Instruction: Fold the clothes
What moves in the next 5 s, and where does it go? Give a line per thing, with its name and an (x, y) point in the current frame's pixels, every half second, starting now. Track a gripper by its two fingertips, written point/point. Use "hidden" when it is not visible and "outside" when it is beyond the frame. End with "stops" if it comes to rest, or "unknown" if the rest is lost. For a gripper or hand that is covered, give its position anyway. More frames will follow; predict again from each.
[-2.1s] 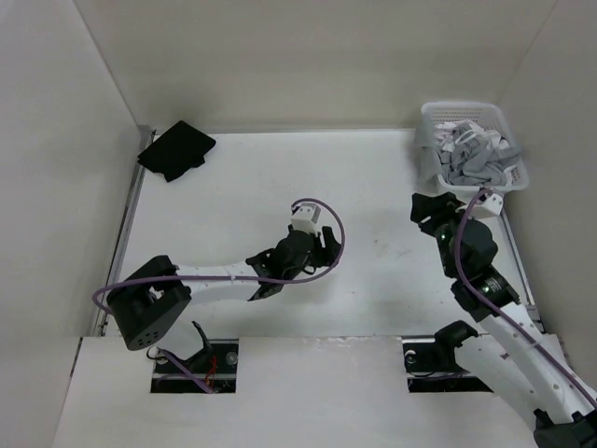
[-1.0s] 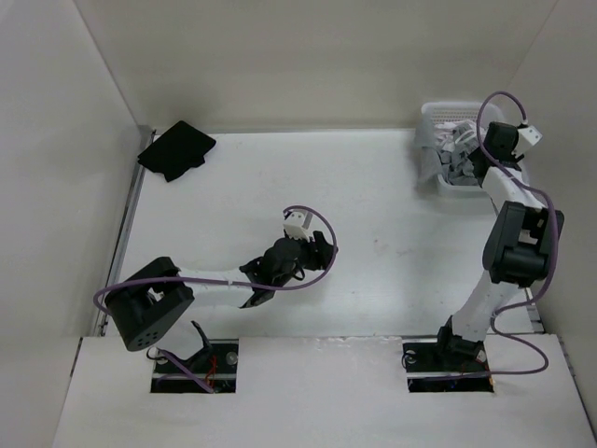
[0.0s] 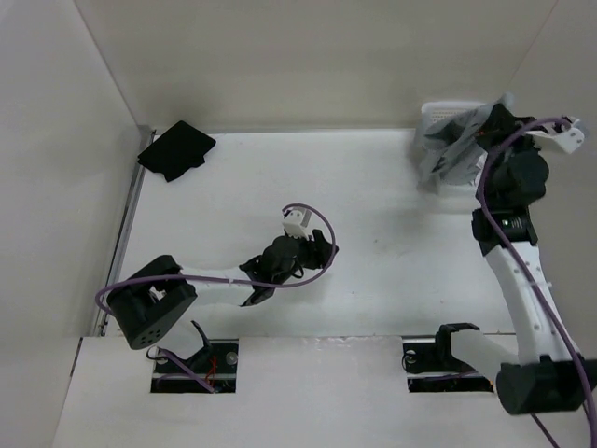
grey tank top: (459, 143) (397, 201) (322, 223) (298, 218) (298, 218) (298, 218) (315, 224) (331, 226) (303, 208) (329, 183) (365, 175)
robot's left gripper: (321, 243)/(337, 246) (281, 226)/(296, 223) (242, 224)/(255, 217) (252, 252)/(265, 247) (272, 254)/(287, 254) (272, 244)/(286, 244) (279, 234)/(283, 234) (274, 200)/(278, 201) (258, 186)/(262, 187) (252, 180)/(255, 179) (273, 166)/(276, 166)
robot's right gripper: (502, 104)/(502, 104) (430, 102)/(430, 102) (304, 172)/(316, 173) (339, 239)/(343, 240) (321, 252)/(333, 253) (335, 244)/(350, 247) (344, 236)/(344, 236) (405, 188)/(405, 188) (401, 104)/(401, 104) (341, 112)/(341, 112) (456, 87)/(456, 87)

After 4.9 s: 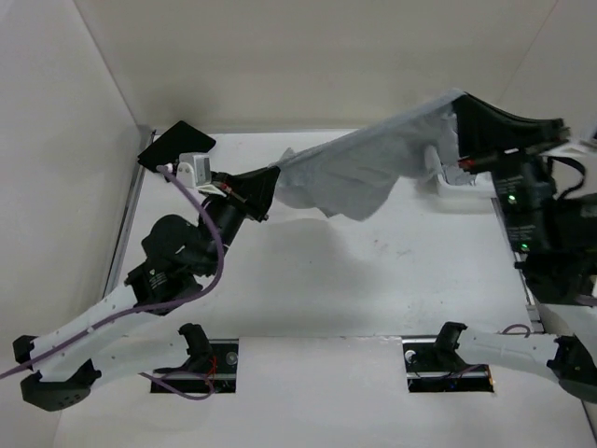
grey tank top: (369, 162) (353, 214) (328, 226) (321, 230) (314, 233) (309, 235) stops
robot's left gripper: (273, 166)/(276, 166) (274, 178)/(279, 179) (274, 178)/(278, 177) (236, 173)/(249, 167) (224, 245)/(234, 239) (229, 253)/(238, 249) (232, 251)/(235, 250) (233, 243)/(236, 241) (234, 256)/(237, 255) (230, 256)/(232, 255) (227, 254)/(229, 252)
robot's right gripper: (456, 88)/(456, 88) (456, 68)/(456, 68) (347, 71)/(355, 71) (344, 173)/(344, 173) (353, 247)/(355, 247) (351, 247)/(352, 247) (346, 247)/(354, 248) (353, 290)/(363, 291) (357, 249)/(357, 249) (353, 279)/(365, 281) (363, 298)/(372, 301)

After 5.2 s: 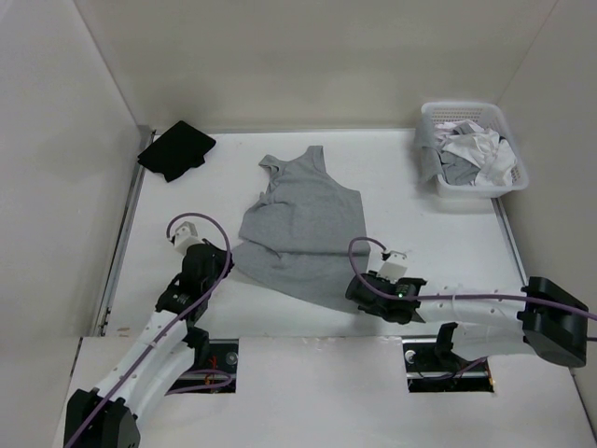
grey tank top: (307, 233) (307, 233) (307, 233) (307, 233) (307, 233) (302, 221) (289, 187) (299, 201) (308, 152) (293, 108) (291, 215)
robot's left gripper: (227, 254)/(229, 252) (230, 252)/(232, 250) (231, 251)/(233, 249) (231, 250)/(233, 248) (232, 249)/(235, 247) (227, 216)/(230, 214) (108, 132)/(110, 131) (191, 92)/(194, 89) (193, 59)/(195, 57) (189, 99)/(191, 97) (206, 232)/(209, 230)
robot's right gripper: (364, 300)/(373, 303) (358, 309)/(367, 312) (354, 310)/(360, 312) (356, 306)/(361, 309) (357, 306)/(357, 307) (369, 257)/(369, 257) (456, 135)/(456, 135) (399, 74)/(399, 74) (386, 36)/(386, 36) (397, 99)/(397, 99) (350, 271)/(350, 271)

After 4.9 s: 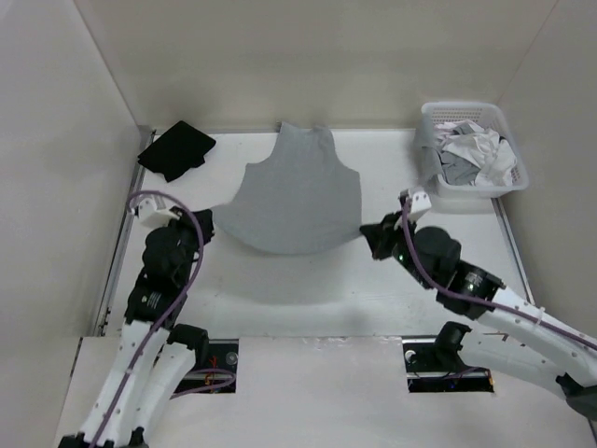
grey tank top: (295, 197) (285, 233) (285, 212) (285, 190) (285, 189) (285, 189) (285, 189) (288, 191) (291, 207) (295, 230) (297, 240)
robot's left gripper: (206, 211)/(209, 209) (211, 257)/(213, 256) (218, 168)/(220, 165) (220, 175)/(229, 166) (215, 239)/(223, 228) (222, 232)/(225, 225) (224, 229)/(225, 226) (221, 214)/(221, 212) (184, 191)/(186, 190) (220, 204)/(222, 202) (230, 187)/(232, 185)
robot's right gripper: (361, 225)/(361, 225) (346, 311)/(346, 311) (354, 169)/(354, 169) (349, 168)/(357, 171) (350, 225)/(351, 225) (346, 226)/(353, 230) (345, 227)/(349, 230) (351, 217)/(351, 217) (398, 217)/(398, 217) (375, 203)/(375, 203) (372, 187)/(372, 187)

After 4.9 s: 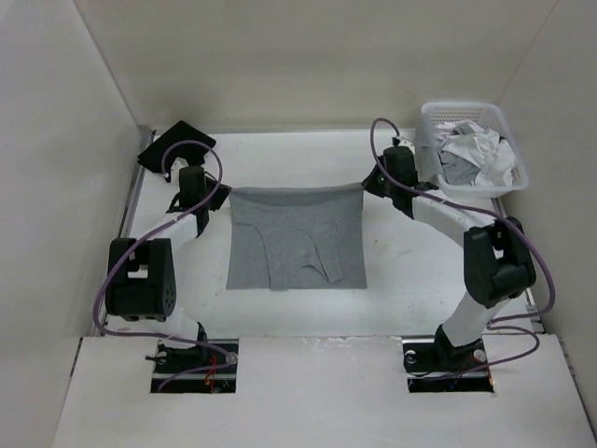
grey tank top: (297, 238) (298, 247) (298, 253) (300, 253) (301, 253) (305, 252) (309, 251) (314, 250) stops
robot's left gripper: (228, 189)/(230, 187) (224, 223)/(226, 221) (226, 253)/(227, 251) (220, 248)/(223, 244) (239, 238)/(242, 234) (253, 231)/(257, 227) (255, 225)/(259, 221) (250, 221)/(253, 217) (261, 240)/(269, 235) (244, 240)/(259, 233) (247, 231)/(262, 224)
robot's right gripper: (364, 182)/(364, 182) (375, 227)/(375, 227) (369, 268)/(369, 268) (366, 262)/(378, 268) (360, 260)/(362, 261) (380, 236)/(380, 236) (324, 228)/(324, 228) (294, 243)/(300, 242) (357, 244)/(360, 245) (386, 211)/(399, 218) (384, 216)/(397, 223)

